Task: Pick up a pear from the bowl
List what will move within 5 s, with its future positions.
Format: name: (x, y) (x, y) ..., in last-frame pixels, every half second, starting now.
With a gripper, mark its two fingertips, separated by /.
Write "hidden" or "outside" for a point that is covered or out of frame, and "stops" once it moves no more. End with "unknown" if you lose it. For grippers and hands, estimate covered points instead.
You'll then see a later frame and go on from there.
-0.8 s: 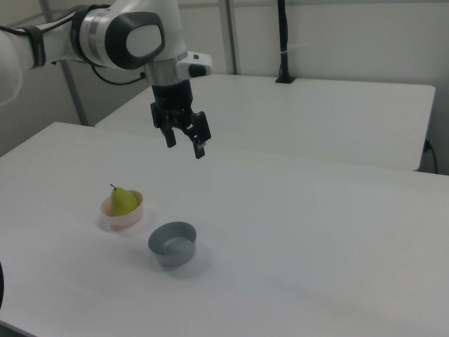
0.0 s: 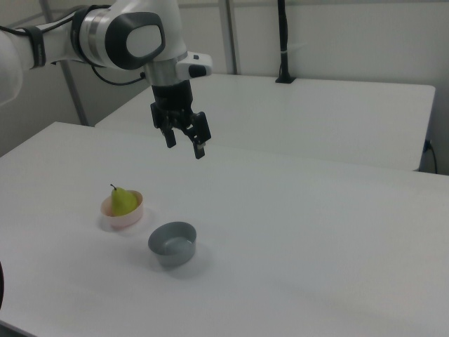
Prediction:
green pear: (124, 203) (124, 203) (124, 203) (124, 203) (124, 203) (131, 199) (161, 186) (188, 184) (209, 206) (220, 214) (222, 213)
gripper: (200, 157)/(174, 147) (170, 149)/(142, 143) (129, 161)/(102, 160) (136, 186)/(110, 186) (135, 203)/(112, 205) (133, 199)/(113, 202) (146, 171)/(126, 172) (211, 186)/(190, 185) (227, 210)/(206, 208) (232, 209)/(203, 207) (213, 165)/(186, 159)

